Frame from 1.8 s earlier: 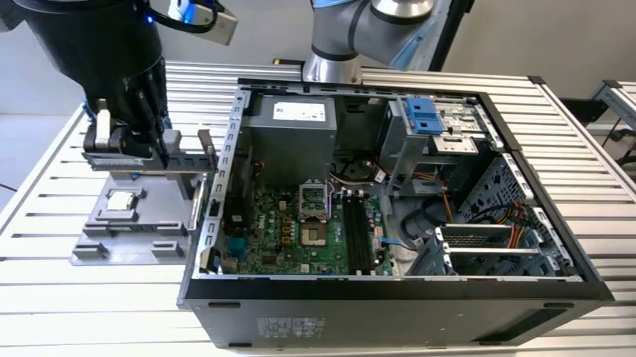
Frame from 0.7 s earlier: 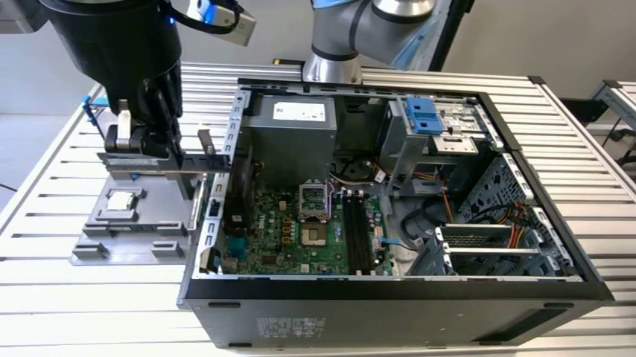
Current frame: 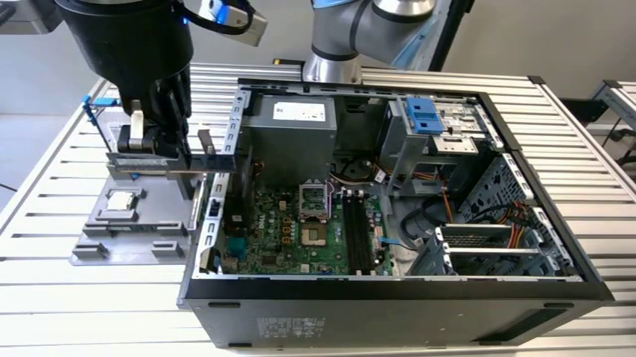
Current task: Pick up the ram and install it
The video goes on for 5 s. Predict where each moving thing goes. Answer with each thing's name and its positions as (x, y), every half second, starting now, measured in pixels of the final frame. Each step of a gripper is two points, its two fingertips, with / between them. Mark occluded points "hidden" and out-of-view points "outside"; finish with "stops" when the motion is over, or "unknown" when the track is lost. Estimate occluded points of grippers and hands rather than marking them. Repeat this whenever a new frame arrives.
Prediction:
blue RAM stick: (171, 163) (180, 163) (188, 163) (195, 163) (201, 163) (208, 164) (215, 164) (223, 164) (232, 164) (241, 164) (250, 164)
gripper: (182, 163)/(182, 163) (189, 163)/(189, 163) (198, 163)/(198, 163) (205, 164)/(205, 164) (211, 164)/(211, 164) (217, 164)/(217, 164) (225, 164)/(225, 164) (232, 164)/(232, 164) (239, 164)/(239, 164) (248, 164)/(248, 164) (257, 164)/(257, 164)

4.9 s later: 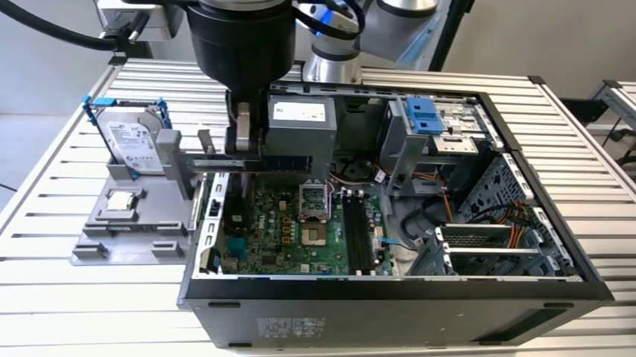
blue RAM stick: (248, 164) (258, 164) (268, 164) (276, 164) (284, 164) (292, 164) (301, 164) (311, 164) (321, 164) (331, 164) (340, 164)
gripper: (255, 164)/(255, 164) (266, 164)/(266, 164) (275, 164)/(275, 164) (285, 164)/(285, 164) (289, 165)/(289, 165) (298, 165)/(298, 165) (309, 165)/(309, 165) (318, 165)/(318, 165) (328, 165)/(328, 165) (336, 165)/(336, 165) (345, 165)/(345, 165)

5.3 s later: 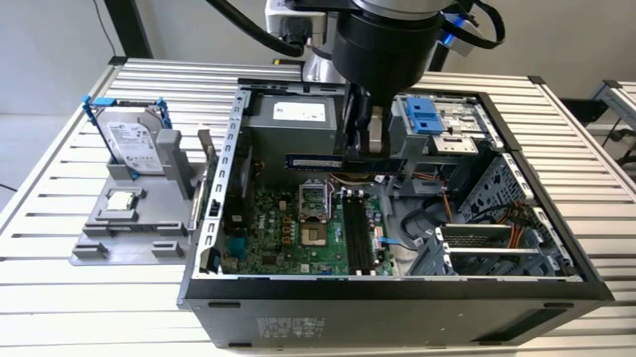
blue RAM stick: (346, 165) (354, 165) (363, 165) (371, 165) (379, 165) (383, 164) (384, 164) (385, 163) (386, 162) (387, 157) (389, 152)
gripper: (350, 165)/(350, 165) (358, 165)/(358, 165) (366, 166)/(366, 166) (373, 166)/(373, 166) (382, 166)/(382, 166) (389, 166)/(389, 166) (389, 166)/(389, 166) (389, 165)/(389, 165) (389, 163)/(389, 163) (388, 158)/(388, 158) (389, 153)/(389, 153)

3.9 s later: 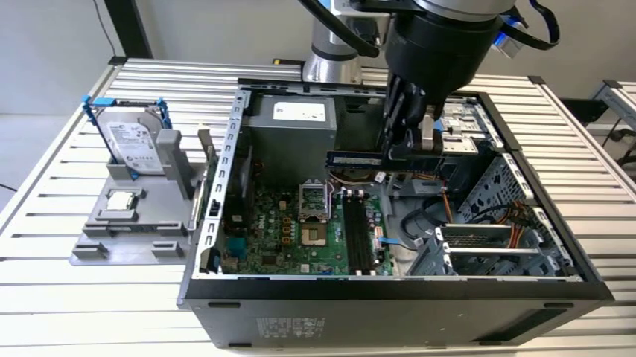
blue RAM stick: (386, 163) (387, 158) (388, 153) (390, 148) (391, 143) stops
gripper: (389, 164)/(389, 164) (388, 159)/(388, 159) (388, 154)/(388, 154) (390, 149)/(390, 149) (393, 145)/(393, 145) (395, 142)/(395, 142) stops

